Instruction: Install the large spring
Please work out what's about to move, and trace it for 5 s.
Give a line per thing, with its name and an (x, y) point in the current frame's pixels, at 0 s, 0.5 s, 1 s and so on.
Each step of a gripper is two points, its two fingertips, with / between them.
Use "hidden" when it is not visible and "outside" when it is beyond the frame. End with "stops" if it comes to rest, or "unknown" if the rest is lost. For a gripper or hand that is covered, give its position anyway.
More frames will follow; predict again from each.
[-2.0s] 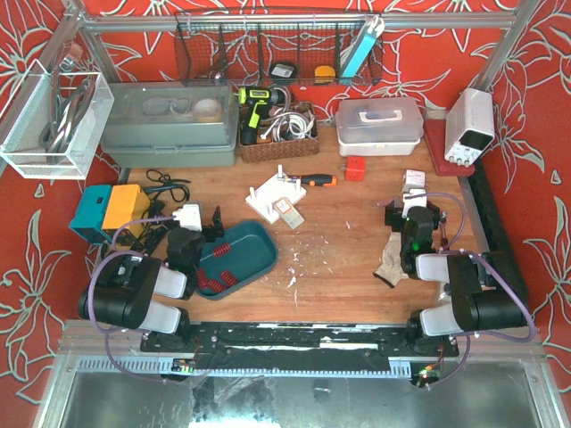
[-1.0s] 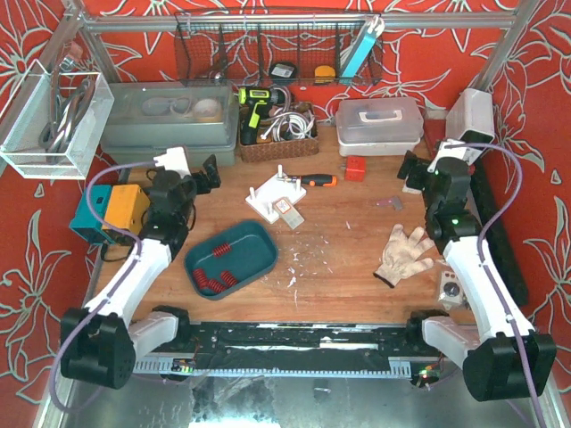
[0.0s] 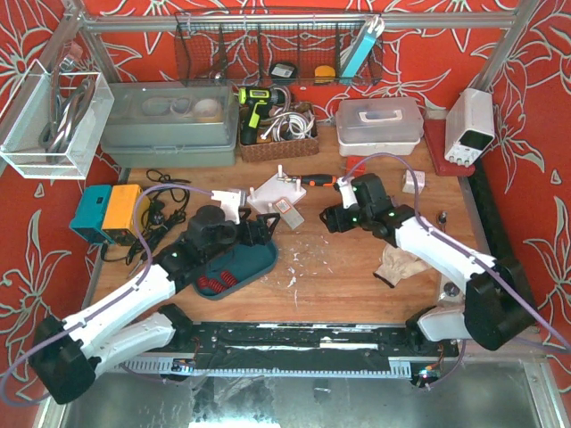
small clear box with red label: (288, 212) (288, 212) (288, 212) (288, 212) (291, 213) (341, 223) (369, 233) (370, 238) stops
robot's left gripper: (250, 210)/(278, 215) (233, 214)/(264, 220) (233, 214)/(263, 223) (235, 216)/(265, 224) (236, 217)/(266, 225) (242, 217)/(270, 227) (242, 216)/(270, 227) (248, 219)/(275, 232) (259, 224)/(283, 240) (266, 225)/(287, 244) (256, 220)/(282, 236)
robot's right gripper: (321, 216)/(343, 208) (294, 218)/(310, 206) (284, 221)/(298, 209) (282, 222)/(295, 211) (285, 221)/(296, 212) (331, 216)/(347, 213) (361, 231)/(377, 235) (362, 236)/(382, 243) (352, 207)/(375, 210) (326, 188)/(343, 175) (318, 191)/(324, 177)

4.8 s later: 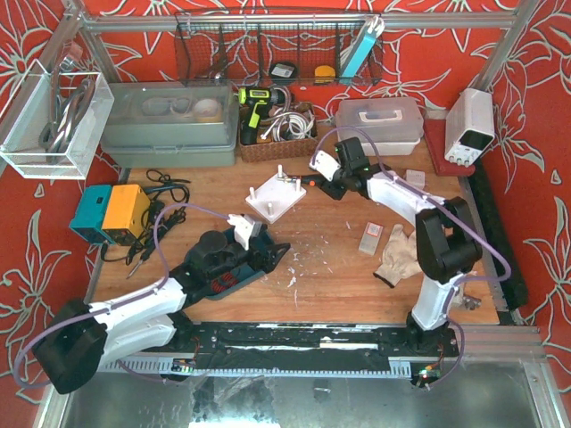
black and orange screwdriver: (309, 179) (309, 179) (309, 179) (308, 181) (307, 173) (326, 174) (354, 189) (361, 199) (357, 199) stops
robot's left gripper: (267, 226)/(288, 245) (249, 217)/(276, 231) (249, 218)/(276, 232) (248, 217)/(275, 231) (247, 216)/(274, 230) (247, 217)/(275, 231) (247, 218)/(275, 231) (246, 219)/(274, 231) (243, 220)/(271, 230) (237, 219)/(266, 224) (222, 239)/(245, 228)
robot's right gripper: (320, 188)/(330, 173) (314, 189)/(318, 174) (311, 191)/(312, 176) (311, 188)/(311, 177) (309, 180)/(309, 169) (322, 177)/(327, 166) (354, 190)/(366, 190) (356, 195)/(366, 201) (355, 187)/(370, 198) (357, 176)/(387, 190) (334, 211)/(363, 212)

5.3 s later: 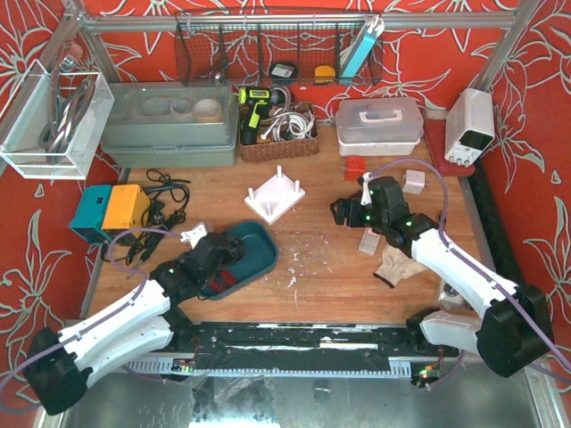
slim red spring: hidden hidden hidden hidden hidden (240, 233) (257, 229) (260, 227) (261, 227) (277, 219) hidden
robot's left gripper: (217, 255)/(239, 240) (210, 260)/(232, 247) (210, 261)/(231, 249) (212, 256)/(230, 246) (217, 252)/(232, 244) (234, 233)/(246, 228) (257, 230)/(268, 231) (262, 226)/(273, 231) (262, 225)/(274, 232) (254, 222)/(276, 237) (241, 222)/(268, 234)
robot's right gripper: (331, 206)/(360, 207) (328, 208)/(355, 207) (327, 210)/(354, 209) (327, 210)/(355, 209) (328, 210)/(356, 210) (314, 214)/(335, 214) (279, 214)/(298, 222) (260, 223)/(275, 232) (258, 224)/(266, 229) (267, 217)/(275, 221) (296, 185)/(307, 184)

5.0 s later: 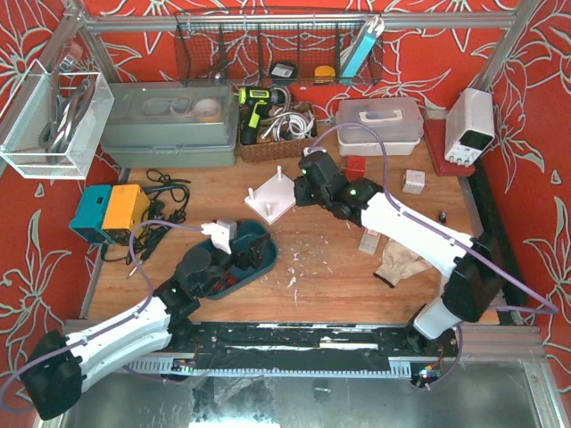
robot's left gripper: (241, 222)/(268, 235) (243, 224)/(271, 240) (241, 224)/(269, 240) (242, 224)/(269, 240) (242, 224)/(269, 240) (241, 224)/(269, 240) (241, 224)/(269, 240) (235, 224)/(264, 237) (210, 229)/(238, 216) (195, 265)/(217, 247) (196, 271)/(212, 258)
robot's right gripper: (297, 185)/(308, 183) (302, 179)/(311, 174) (298, 181)/(306, 176) (295, 179)/(303, 174) (294, 182)/(302, 177) (294, 182)/(302, 177) (292, 182)/(304, 174) (296, 174)/(310, 165) (308, 202)/(338, 192) (312, 218)/(341, 209) (312, 215)/(340, 206)

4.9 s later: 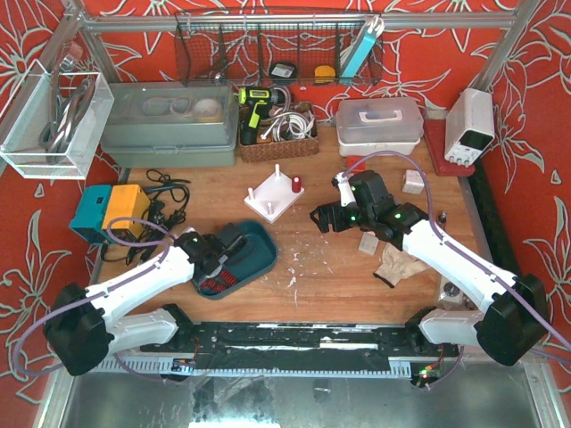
large red spring: (202, 279) (202, 279) (212, 281) (217, 277) (218, 273) hidden (250, 226) (250, 228) (250, 229) (263, 232) (263, 233)
red spring: (215, 285) (215, 285) (224, 284) (233, 276) stops
red spring: (228, 278) (228, 278) (235, 272) (248, 261) (257, 252) (262, 244) hidden hidden hidden (262, 244) (262, 244)
robot's left gripper: (195, 269)/(212, 255) (195, 276)/(210, 263) (201, 276)/(213, 266) (204, 271)/(212, 264) (205, 262)/(213, 255) (216, 209)/(224, 204) (242, 208)/(248, 208) (247, 210)/(251, 212) (246, 214)/(249, 216) (234, 208)/(246, 213) (255, 226)/(269, 233)
robot's right gripper: (312, 215)/(340, 207) (312, 214)/(341, 206) (313, 214)/(341, 206) (315, 212)/(345, 204) (316, 214)/(346, 205) (293, 224)/(308, 215) (254, 250)/(264, 233) (239, 250)/(250, 233) (240, 239)/(245, 230) (262, 243)/(267, 233) (265, 239)/(270, 228)

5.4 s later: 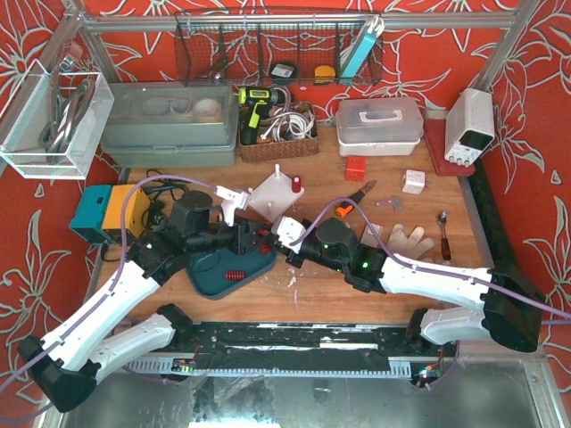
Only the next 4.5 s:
large red spring: (263, 235) (262, 233) (268, 206) hidden hidden hidden hidden hidden hidden hidden
robot's left gripper: (263, 227)/(274, 232) (265, 228)/(272, 230) (259, 200)/(268, 201) (267, 165)/(276, 167) (269, 155)/(278, 155) stops
robot's right gripper: (264, 239)/(269, 227) (264, 242)/(272, 224) (303, 221)/(335, 200) (335, 214)/(370, 205) stops

